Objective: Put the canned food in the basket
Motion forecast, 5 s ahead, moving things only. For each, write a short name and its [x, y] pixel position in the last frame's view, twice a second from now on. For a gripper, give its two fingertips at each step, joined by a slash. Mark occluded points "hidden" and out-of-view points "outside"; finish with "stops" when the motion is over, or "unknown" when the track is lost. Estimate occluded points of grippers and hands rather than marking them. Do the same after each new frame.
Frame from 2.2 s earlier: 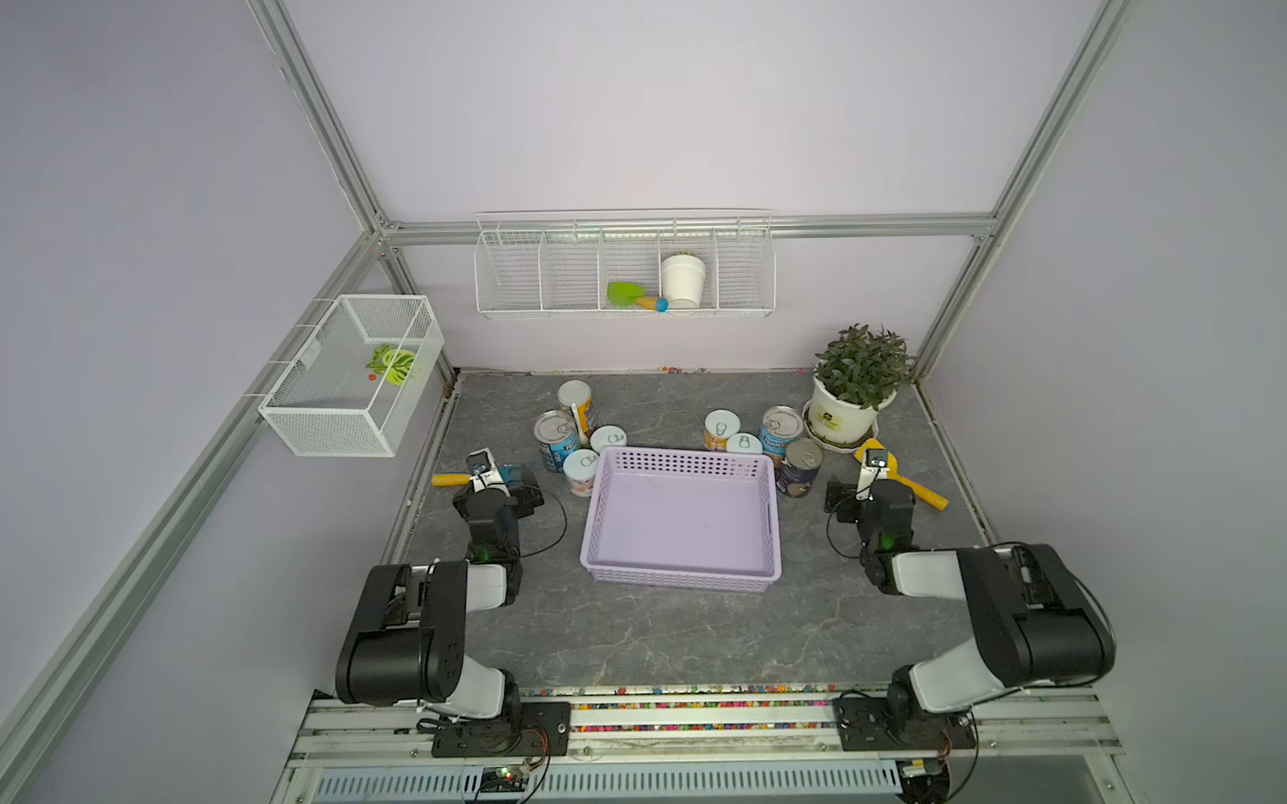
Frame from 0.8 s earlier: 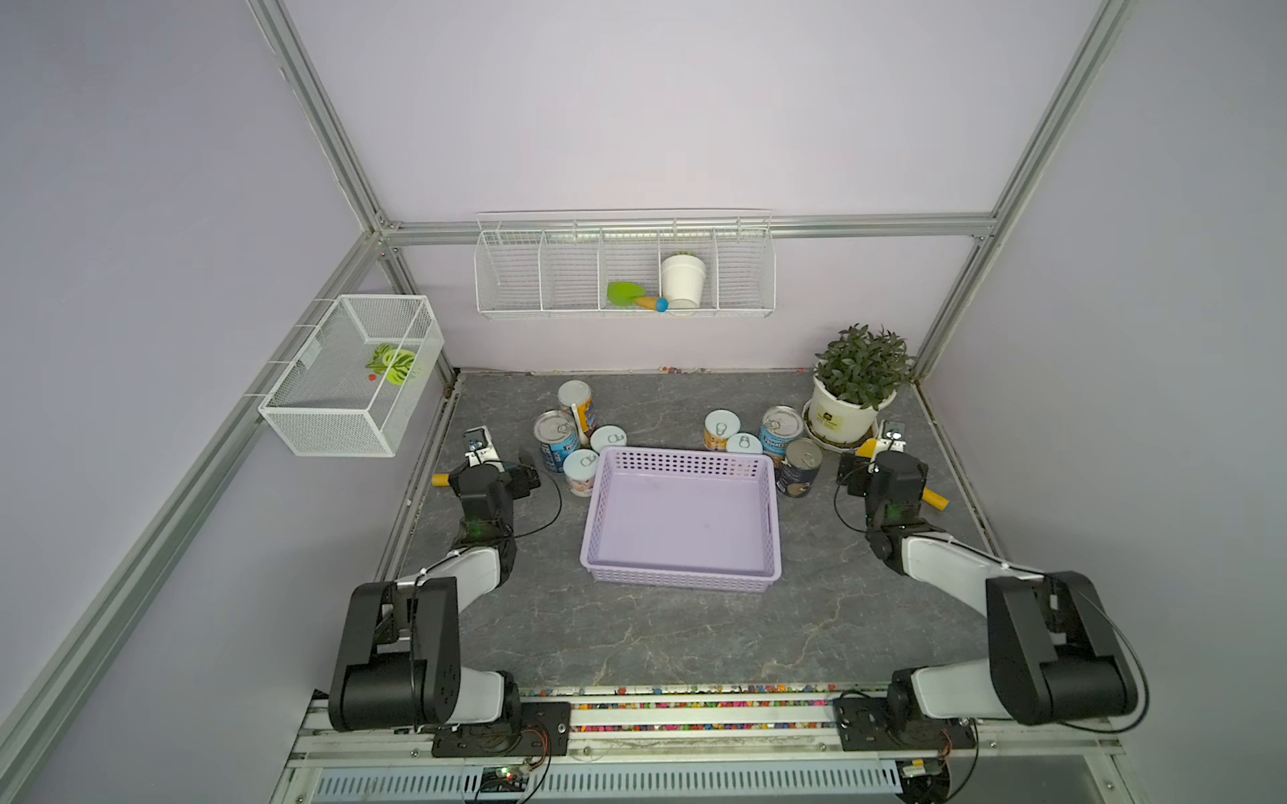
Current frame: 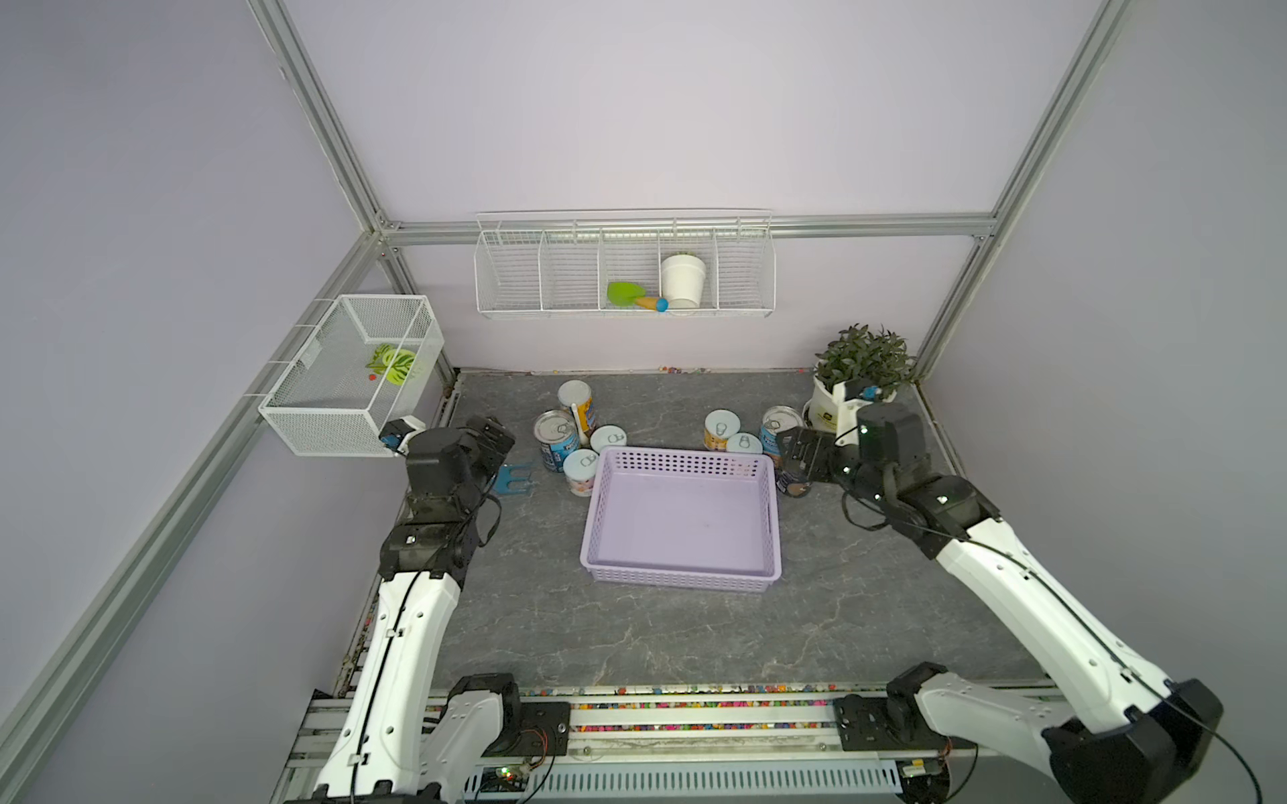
purple plastic basket: [682, 517] [682, 517] [682, 519] [684, 534] [698, 547] [700, 554] stops
robot's left gripper: [465, 462]/[494, 417] [515, 484]/[544, 450] [521, 490]/[548, 456] [521, 492]/[548, 458] [518, 494]/[546, 459] [516, 494]/[546, 457] [515, 495]/[546, 458] [529, 495]/[559, 460] stops
robot's right gripper: [781, 435]/[827, 444] [749, 514]/[790, 516] [748, 522]/[778, 522] [765, 530]/[771, 530] [785, 552]/[791, 552] [789, 561]/[795, 562] [772, 520]/[817, 520] [791, 441]/[842, 453] [783, 445]/[831, 454] [780, 451]/[828, 459] [781, 457]/[824, 464]

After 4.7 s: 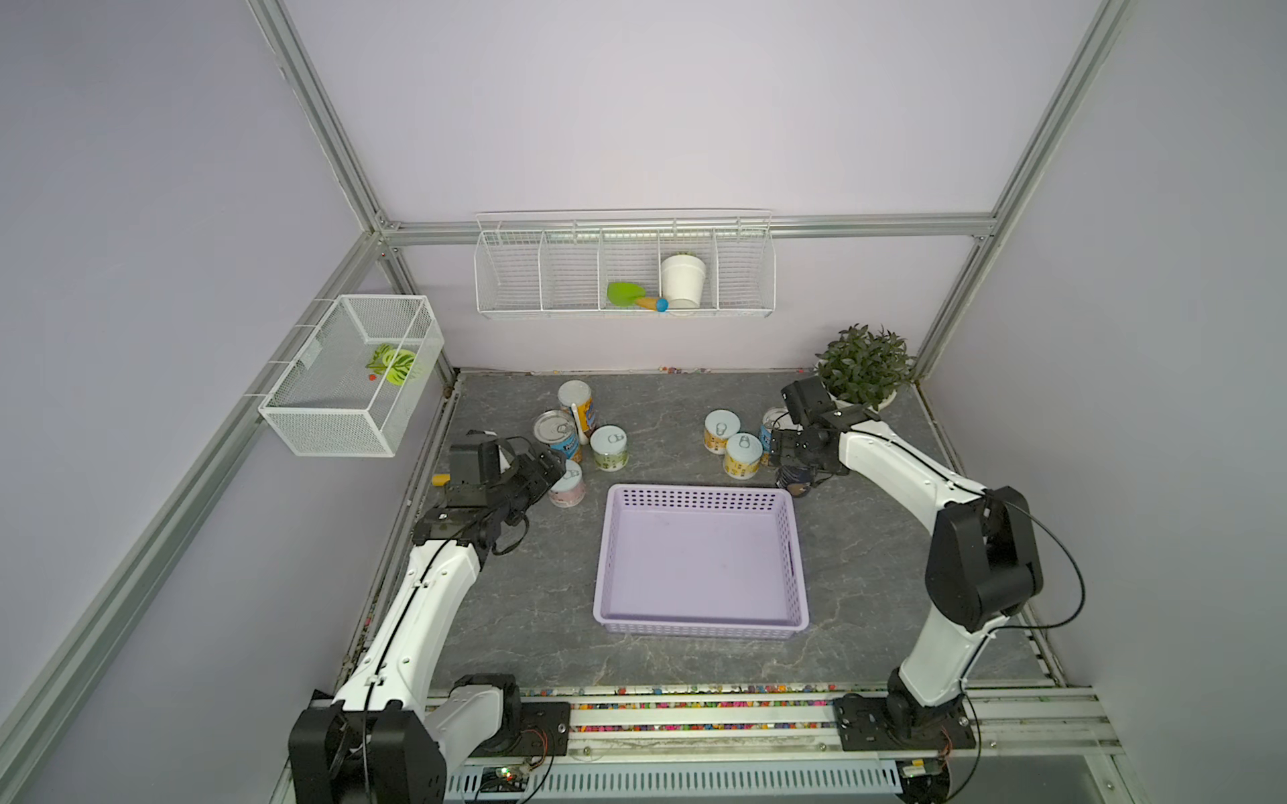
dark label can: [798, 468] [798, 468] [802, 468] [802, 473] [793, 485] [774, 506] [763, 515] stops
robot's right gripper: [781, 451]/[828, 459] [782, 457]/[819, 463] [788, 457]/[826, 464] [806, 448]/[846, 457] [785, 476]/[826, 480] [764, 499]/[803, 499] [751, 507]/[789, 505] [743, 508]/[781, 503] [740, 503]/[784, 496] [750, 474]/[802, 472] [789, 477]/[840, 483]

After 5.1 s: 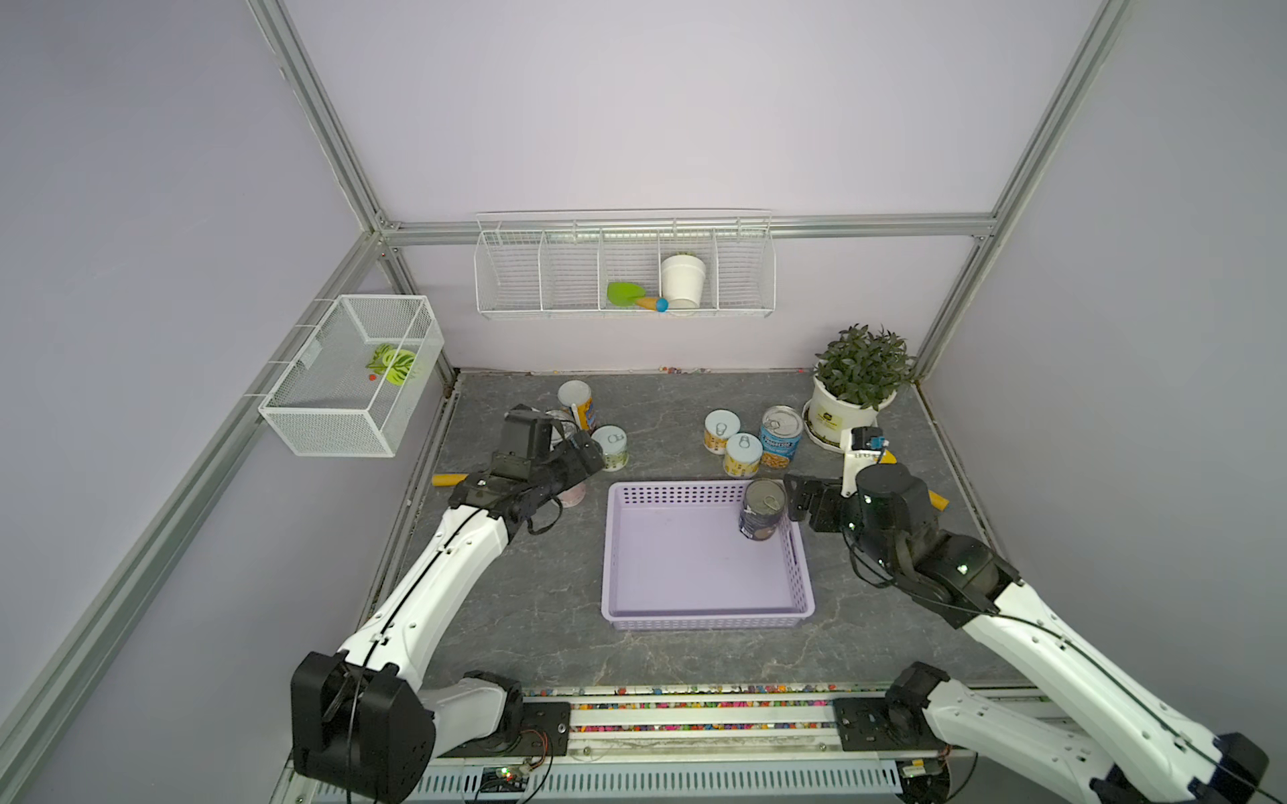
blue label can: [557, 440] [557, 440] [557, 440] [557, 440] [549, 442] [549, 444] [563, 454] [577, 464] [624, 481] [650, 502] [651, 507]
small pink can: [565, 482] [565, 482] [565, 482] [565, 482] [565, 482] [565, 482] [575, 503] [577, 509] [577, 509] hidden hidden
robot's left gripper: [556, 477]/[598, 450] [540, 448]/[584, 425] [534, 444]/[577, 425] [529, 445]/[571, 425] [522, 441]/[563, 420] [523, 441]/[561, 422] [540, 448]/[582, 432] [539, 456]/[583, 439] [603, 462]/[651, 456] [624, 483]/[670, 480] [625, 490]/[670, 486]
robot's right gripper: [787, 477]/[838, 481] [809, 479]/[865, 485] [806, 476]/[860, 481] [802, 476]/[856, 481] [798, 477]/[853, 481] stops

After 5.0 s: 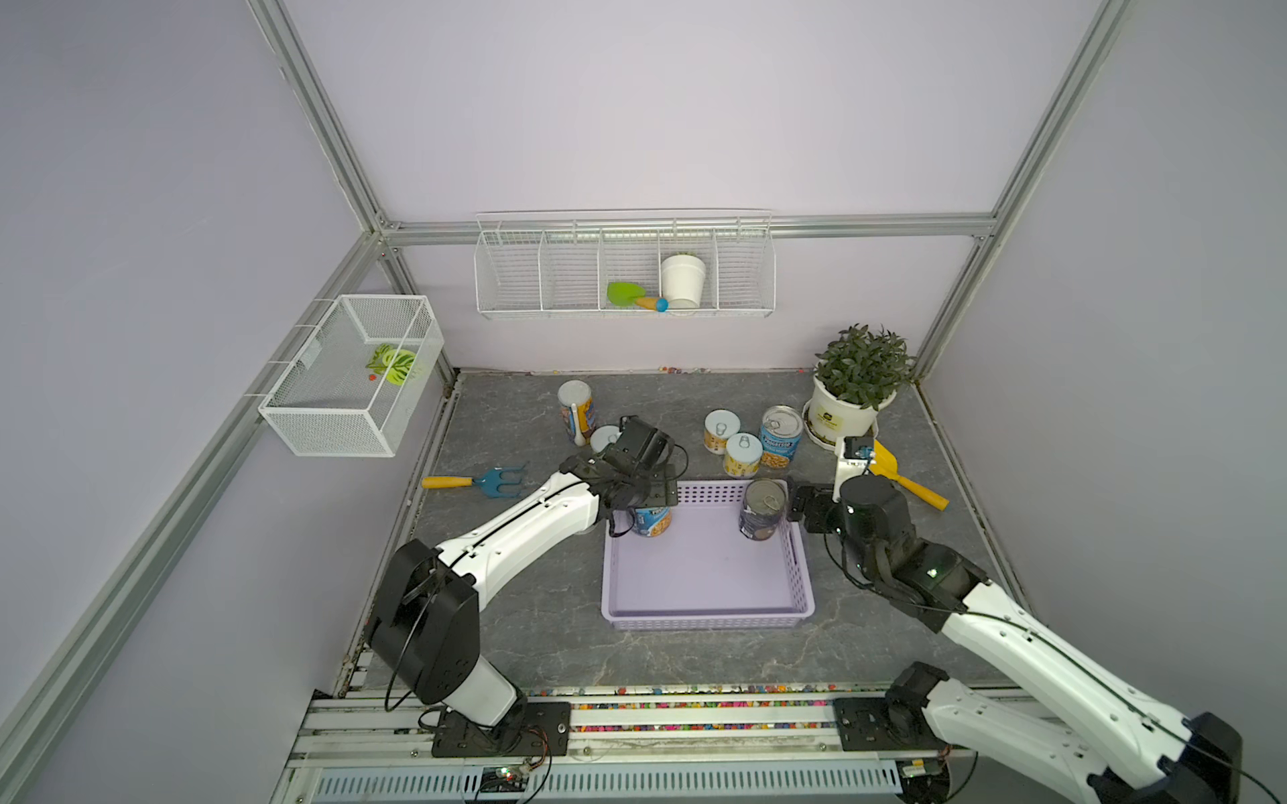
robot's left gripper: [625, 490]/[670, 486] [618, 491]/[662, 486] [616, 490]/[665, 482] [606, 471]/[658, 461] [499, 509]/[548, 481] [496, 523]/[543, 494] stops
robot's right gripper: [791, 477]/[844, 480] [789, 477]/[842, 481] [787, 478]/[840, 481] [778, 462]/[831, 466] [764, 424]/[816, 431] [757, 410]/[805, 417] [753, 409]/[799, 415] [766, 411]/[811, 419] stops

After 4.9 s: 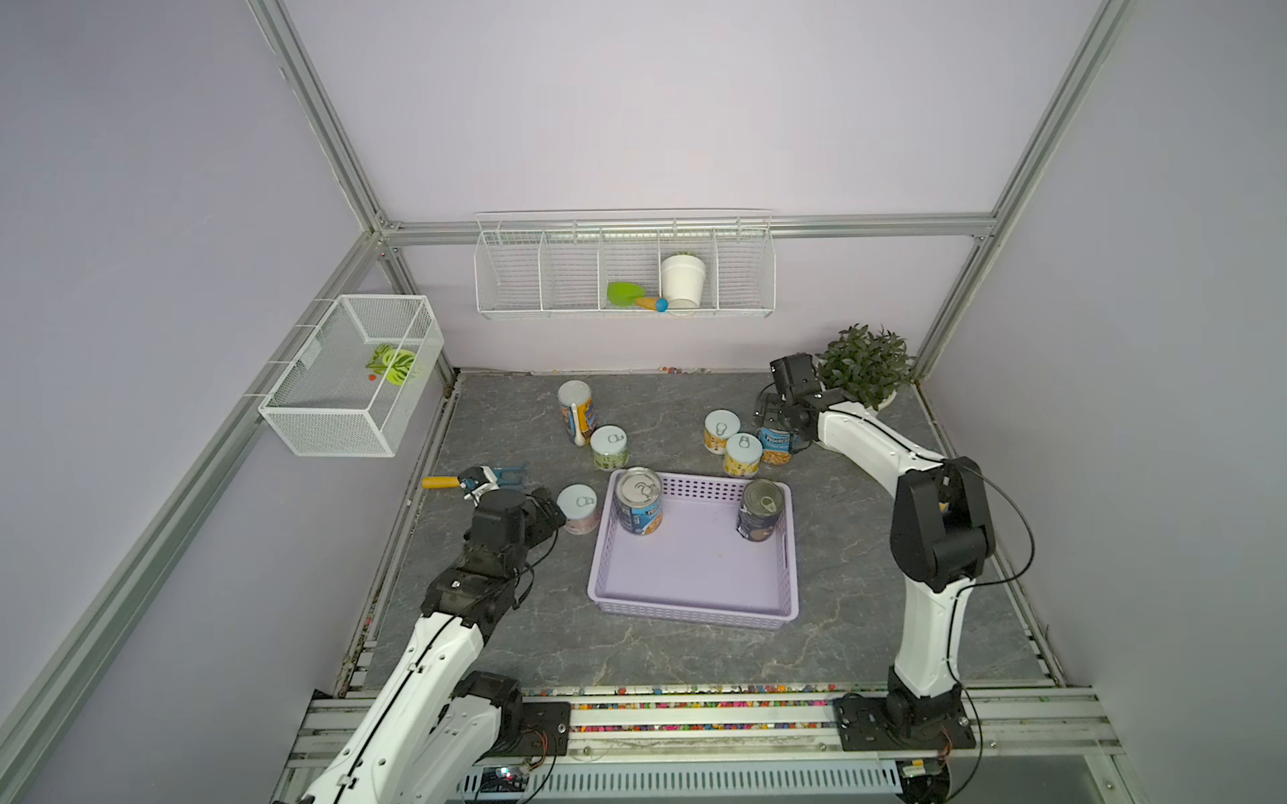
blue label can: [776, 436] [775, 436] [774, 436] [772, 436] [772, 436] [777, 441] [786, 433] [773, 478] [759, 527] [758, 541] [758, 545]
robot's right gripper: [764, 407]/[808, 417] [764, 410]/[808, 420] [757, 403]/[802, 412] [758, 413]/[803, 421] [759, 412]/[799, 419] [761, 414]/[801, 420] [772, 406]/[816, 413] [770, 452]/[821, 452] [747, 514]/[796, 502] [738, 533]/[786, 521] [735, 534]/[782, 524]

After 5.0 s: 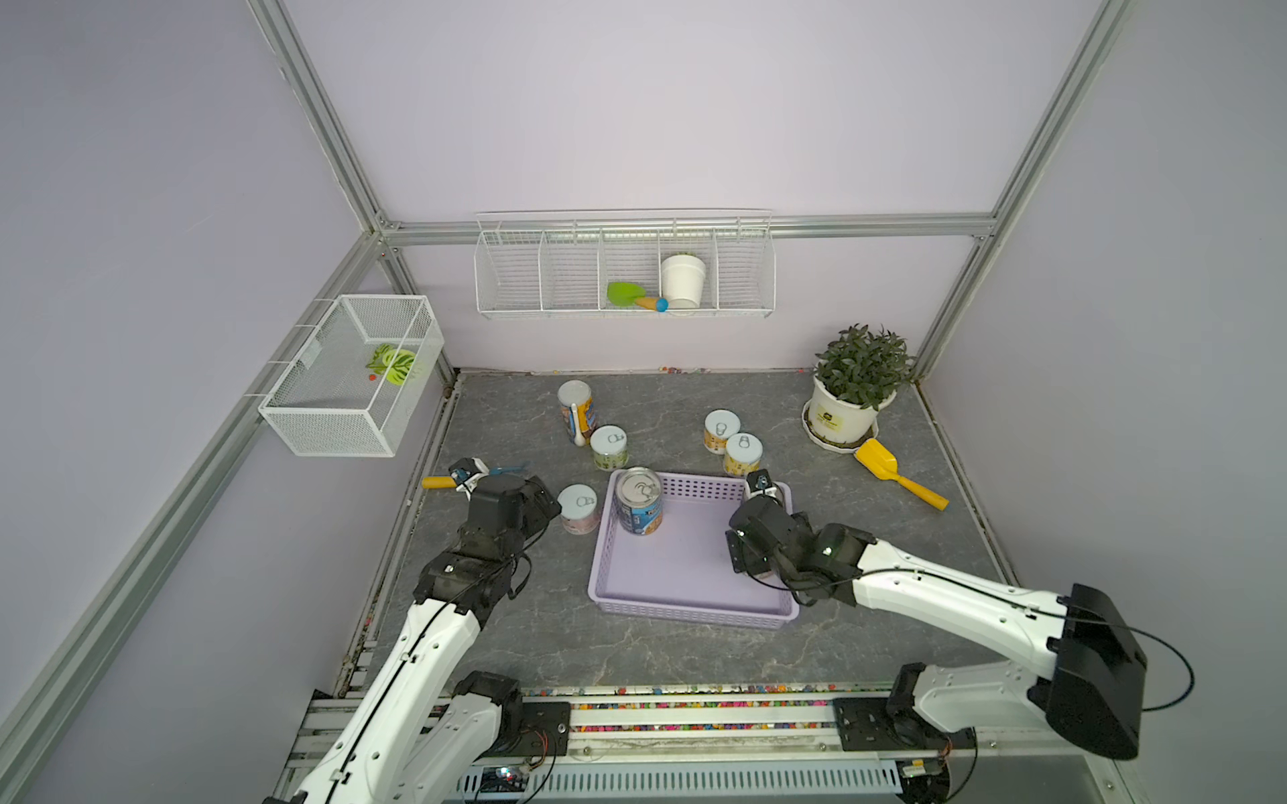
robot's left gripper: [495, 517]/[542, 485] [495, 517]/[542, 485] [495, 517]/[541, 485] [496, 521]/[542, 490] [499, 506]/[547, 476] [519, 461]/[565, 434] [550, 407]/[594, 388] [550, 406]/[595, 393] [554, 409]/[596, 397] stops
robot's right gripper: [734, 534]/[781, 524] [740, 528]/[786, 522] [740, 525]/[786, 519] [738, 515]/[790, 512] [742, 501]/[795, 500] [765, 474]/[820, 474] [777, 482]/[831, 481] [774, 483]/[828, 482] stops

